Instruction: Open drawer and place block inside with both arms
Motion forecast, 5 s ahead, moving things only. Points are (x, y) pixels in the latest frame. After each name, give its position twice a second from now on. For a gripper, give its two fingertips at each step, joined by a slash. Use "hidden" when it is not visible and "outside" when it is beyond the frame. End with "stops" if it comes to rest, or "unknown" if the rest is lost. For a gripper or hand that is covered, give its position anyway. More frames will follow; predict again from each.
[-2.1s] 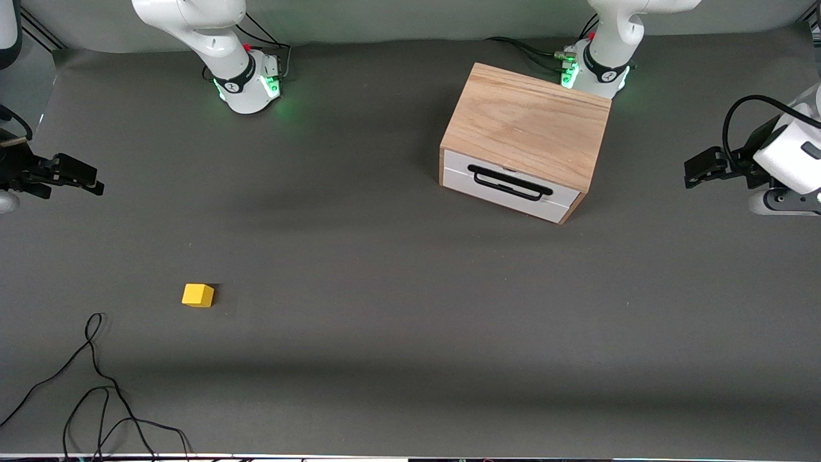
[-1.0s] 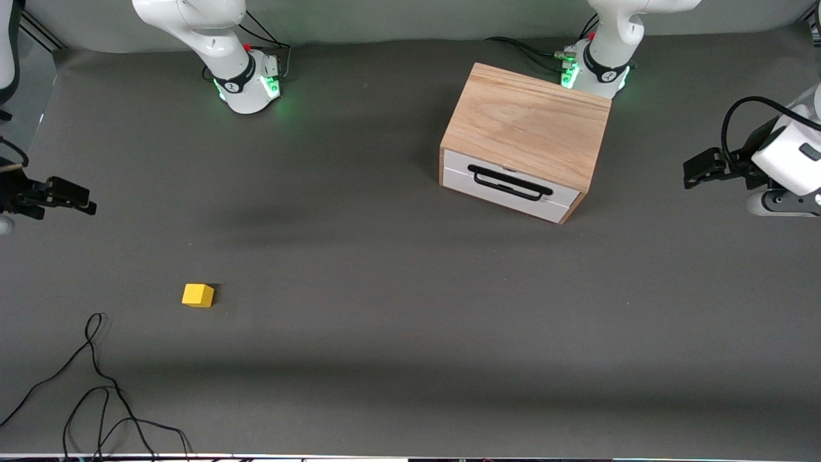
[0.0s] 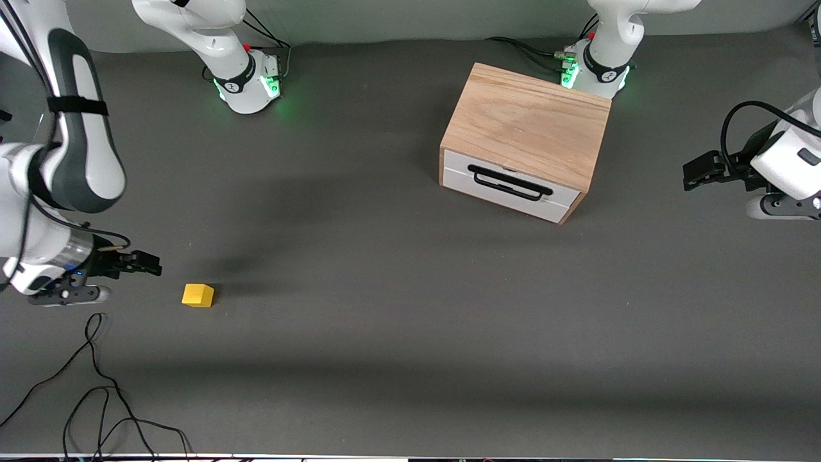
yellow block: (198, 295) (198, 295) (198, 295) (198, 295) (196, 295) (193, 295) (182, 293) (139, 267) (83, 223) (98, 206) (129, 196)
white-fronted wooden drawer: (520, 149) (520, 149) (520, 149) (520, 149) (520, 149) (520, 149) (520, 149) (520, 149) (518, 151) (515, 163) (510, 177)
robot's left gripper: (688, 185)/(745, 185) (688, 187)/(744, 187) (655, 197)/(708, 191) (584, 205)/(622, 176) (545, 218)/(571, 182) (516, 217)/(532, 180) (515, 217)/(529, 182) (508, 221)/(521, 188) (505, 224)/(517, 192) (498, 244)/(510, 210) (495, 263)/(507, 229)
robot's right gripper: (120, 274)/(158, 272) (145, 284)/(180, 282) (158, 292)/(191, 291) (169, 297)/(202, 296) (175, 299)/(207, 298) (183, 300)/(203, 300) (179, 299)/(198, 299) (132, 275)/(154, 274) (65, 225)/(93, 223) (81, 217)/(108, 215) (121, 203)/(147, 202)

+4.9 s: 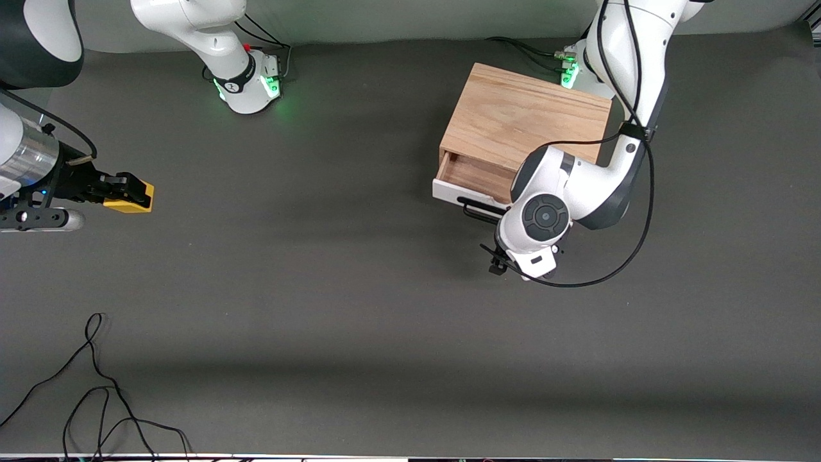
yellow block: (130, 196) (127, 194) (127, 194) (127, 194) (127, 194) (127, 194) (127, 194) (127, 194) (127, 194) (135, 193) (168, 187)
white-fronted wooden drawer: (511, 176) (508, 182) (508, 185) (507, 186) (506, 189) (505, 191) (505, 192) (504, 194) stops
robot's left gripper: (495, 260)/(507, 226) (493, 271)/(506, 236) (490, 275)/(503, 241) (491, 274)/(504, 240) (496, 273)/(511, 239) (503, 270)/(519, 237) (502, 278)/(518, 245) (500, 285)/(517, 251) (497, 302)/(514, 268) (545, 253)/(582, 226) (617, 197)/(672, 187)
robot's right gripper: (120, 204)/(147, 203) (119, 199)/(145, 199) (119, 199)/(145, 199) (119, 199)/(145, 199) (119, 199)/(145, 199) (119, 199)/(145, 199) (119, 199)/(145, 199) (119, 199)/(145, 199) (119, 199)/(145, 199) (120, 198)/(146, 198) (155, 192)/(182, 193)

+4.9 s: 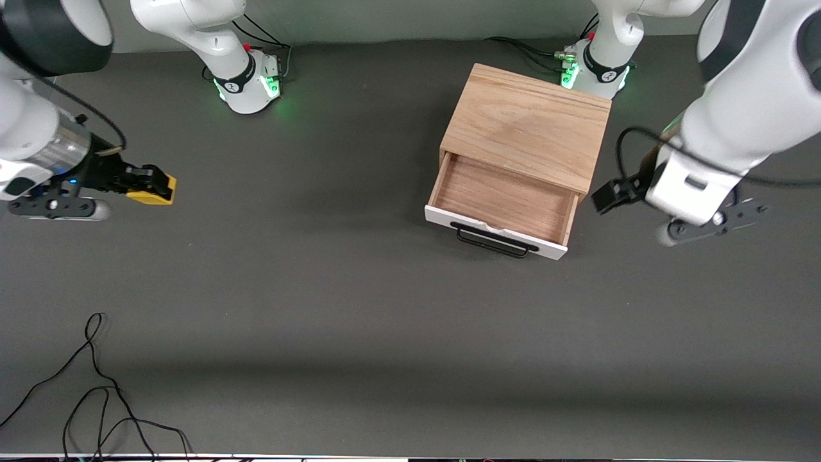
yellow block: (153, 190) (209, 179) (299, 172) (375, 167) hidden hidden hidden hidden (464, 199) stops
robot's left gripper: (602, 209)/(653, 195) (646, 197)/(703, 193) (655, 202)/(711, 201) (658, 202)/(714, 201) (663, 201)/(719, 200) (653, 188)/(709, 188) (658, 188)/(713, 187) (667, 185)/(721, 183) (675, 182)/(730, 182) (675, 183)/(730, 182) (676, 189)/(732, 190)
robot's right gripper: (142, 195)/(168, 195) (197, 183)/(223, 184) (277, 171)/(303, 174) (373, 171)/(398, 178) (442, 174)/(464, 182) (451, 189)/(471, 198) (452, 198)/(472, 206) (449, 196)/(479, 209) (440, 176)/(477, 191) (340, 165)/(383, 182) (187, 177)/(235, 182)

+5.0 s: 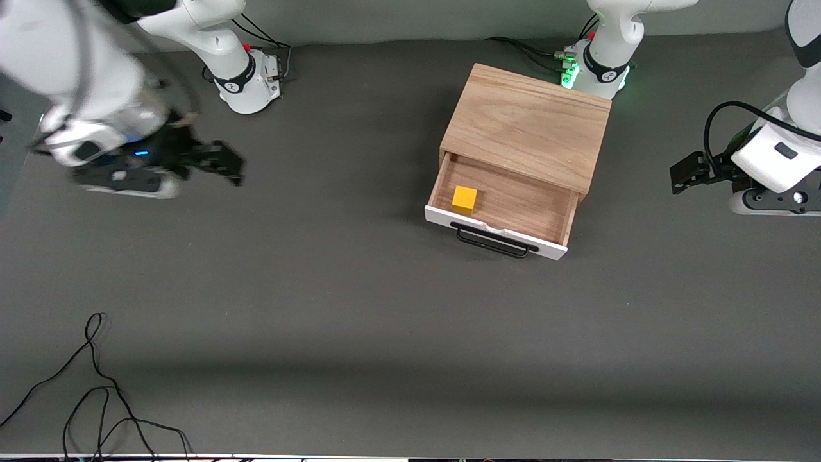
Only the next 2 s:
robot's right gripper: (186, 177)/(234, 182) (92, 194)/(141, 192) (48, 197)/(97, 196) stops

